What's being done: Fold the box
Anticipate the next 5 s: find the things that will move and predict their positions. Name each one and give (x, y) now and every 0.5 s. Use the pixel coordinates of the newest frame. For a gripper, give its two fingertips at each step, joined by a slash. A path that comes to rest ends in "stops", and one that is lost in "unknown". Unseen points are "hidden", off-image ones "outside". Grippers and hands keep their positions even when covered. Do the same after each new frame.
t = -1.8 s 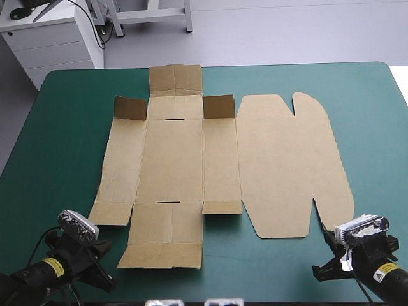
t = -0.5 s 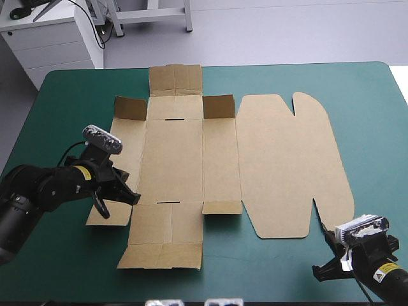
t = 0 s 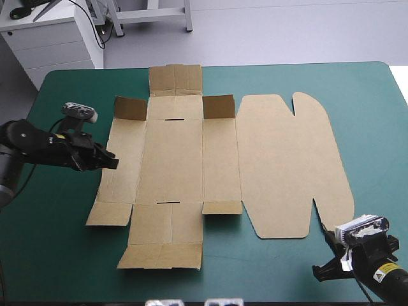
brown cardboard box: (223, 166) (223, 166) (223, 166) (223, 166) (224, 166) (225, 166) (225, 166) (223, 163) (224, 161) (236, 174) (240, 188)
left gripper: (115, 155)/(115, 158) (74, 152)/(74, 156) (83, 163)/(83, 167) (96, 176)/(93, 182) (117, 181)/(111, 190) (124, 185)/(122, 188) (125, 185)/(122, 188) (122, 176)/(120, 178) (128, 158)/(125, 160) (148, 144)/(145, 145) (176, 128)/(174, 127)

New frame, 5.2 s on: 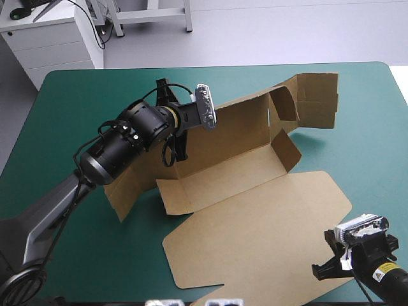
brown cardboard box: (237, 189) (237, 193) (239, 198) (232, 198) (229, 199) (229, 200) (228, 200) (228, 200) (227, 199) (225, 198) (223, 199)
left gripper: (187, 121)/(185, 120) (195, 120)/(193, 118) (192, 126)/(190, 121) (186, 126)/(184, 120) (184, 127)/(183, 121) (184, 128)/(184, 123) (184, 128)/(184, 123) (182, 128)/(182, 122) stops
right gripper: (325, 233)/(328, 231) (325, 233)/(328, 231) (325, 233)/(328, 230) (326, 226)/(329, 223) (324, 185)/(328, 183) (322, 128)/(325, 126) (311, 89)/(314, 87) (303, 98)/(307, 97) (303, 113)/(306, 112) (298, 119)/(301, 117) (290, 132)/(293, 131)

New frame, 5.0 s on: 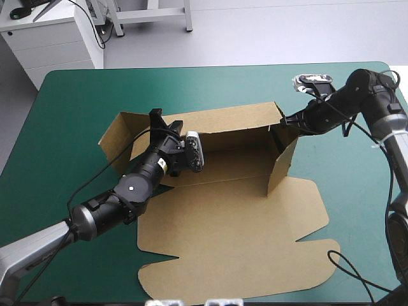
right gripper: (289, 133)/(293, 132) (282, 143)/(285, 142) (288, 157)/(291, 155) (295, 147)/(297, 145) (296, 135)/(298, 133) (294, 122)/(296, 121) (289, 117)/(292, 116) (287, 126)/(290, 125) (286, 138)/(289, 137) (283, 153)/(289, 145) (278, 164)/(290, 148)

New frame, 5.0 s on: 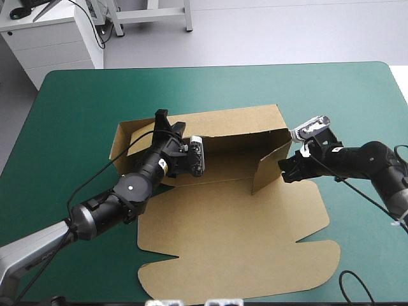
brown cardboard box: (224, 200) (226, 201) (227, 202) (226, 203) (231, 202) (239, 201) (240, 200) (242, 200) (242, 201) (246, 202) (251, 203)
left gripper: (183, 128)/(183, 123) (186, 130)/(186, 125) (190, 133)/(191, 129) (189, 136)/(190, 131) (194, 141)/(197, 130) (209, 149)/(215, 134) (231, 157)/(236, 145) (203, 107)/(205, 103) (115, 108)/(118, 109) (76, 113)/(79, 116) (73, 113)/(76, 115)
right gripper: (279, 164)/(290, 148) (269, 159)/(289, 145) (267, 155)/(287, 144) (273, 152)/(286, 145) (282, 146)/(287, 143) (287, 141)/(291, 139) (288, 138)/(292, 136) (289, 138)/(293, 136) (289, 138)/(293, 136) (294, 137)/(299, 136) (300, 136)/(305, 135)

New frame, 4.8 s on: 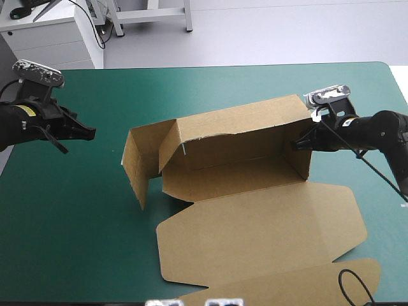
brown cardboard box: (251, 203) (252, 203) (251, 199) (250, 194) (250, 191) (251, 192) (252, 192) (258, 173) (267, 150) (268, 153) (257, 151)
left gripper: (74, 113)/(76, 116) (73, 112)/(75, 115) (74, 114)/(76, 117) (75, 116)/(77, 119) (75, 117)/(78, 120) (75, 118)/(78, 120) (75, 118)/(78, 120) (72, 117)/(75, 120) (67, 118)/(70, 120) (64, 128)/(66, 131) (109, 133)/(110, 137)
right gripper: (300, 136)/(305, 135) (300, 137)/(305, 136) (294, 131)/(303, 130) (288, 125)/(301, 124) (285, 124)/(299, 123) (286, 132)/(296, 131) (287, 140)/(293, 138) (306, 123)/(311, 121) (330, 100)/(336, 99) (344, 103)/(350, 101) (340, 99)/(346, 98)

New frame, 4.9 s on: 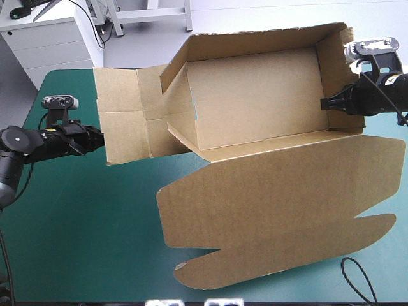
brown cardboard box: (257, 150) (261, 152) (265, 154) (268, 155) (270, 156) (270, 156) (253, 151) (256, 144) (252, 147) (246, 167) (240, 192)
left gripper: (107, 135)/(108, 138) (121, 126)/(122, 130) (135, 117)/(136, 122) (149, 110)/(151, 116) (163, 107)/(168, 115) (175, 104)/(183, 113) (168, 99)/(175, 110) (180, 97)/(198, 105) (178, 104)/(193, 103) (180, 116)/(186, 116) (178, 135)/(182, 135)
right gripper: (340, 99)/(346, 98) (338, 100)/(344, 99) (336, 102)/(342, 101) (335, 103)/(340, 102) (334, 104)/(340, 102) (332, 104)/(338, 102) (314, 99)/(320, 98) (315, 94)/(321, 93) (311, 97)/(317, 96) (298, 117)/(304, 115) (284, 138)/(289, 137)

